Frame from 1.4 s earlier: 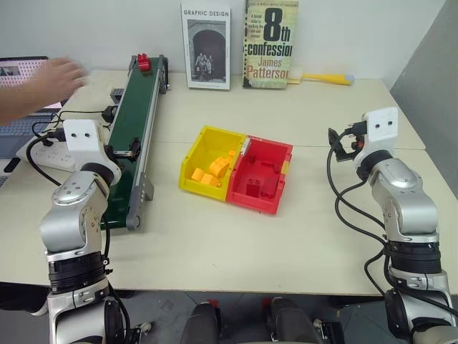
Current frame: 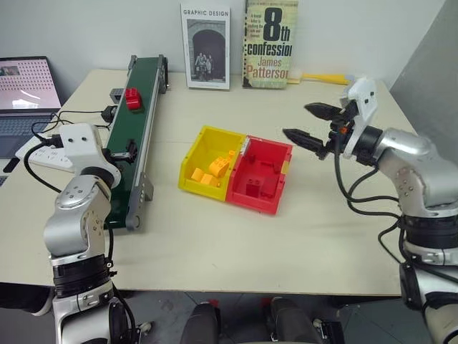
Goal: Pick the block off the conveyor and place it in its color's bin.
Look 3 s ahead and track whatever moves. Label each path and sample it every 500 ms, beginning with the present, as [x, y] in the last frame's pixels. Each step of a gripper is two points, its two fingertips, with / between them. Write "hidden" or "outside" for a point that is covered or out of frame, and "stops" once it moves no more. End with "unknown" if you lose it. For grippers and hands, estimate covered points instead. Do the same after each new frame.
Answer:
red toy block: [132, 98] [128, 118] [122, 137] [116, 157] [138, 155] [233, 140] [245, 183]
left gripper: [93, 152]/[131, 150] [95, 154]/[131, 153] [97, 156]/[131, 156] [102, 159]/[128, 159] [132, 153]/[150, 155] [246, 126]/[258, 138] [275, 141]/[288, 163]
right gripper: [283, 130]/[304, 107] [272, 151]/[286, 119] [268, 160]/[280, 127] [266, 167]/[275, 133] [272, 167]/[283, 134] [299, 181]/[315, 147] [308, 187]/[329, 155]

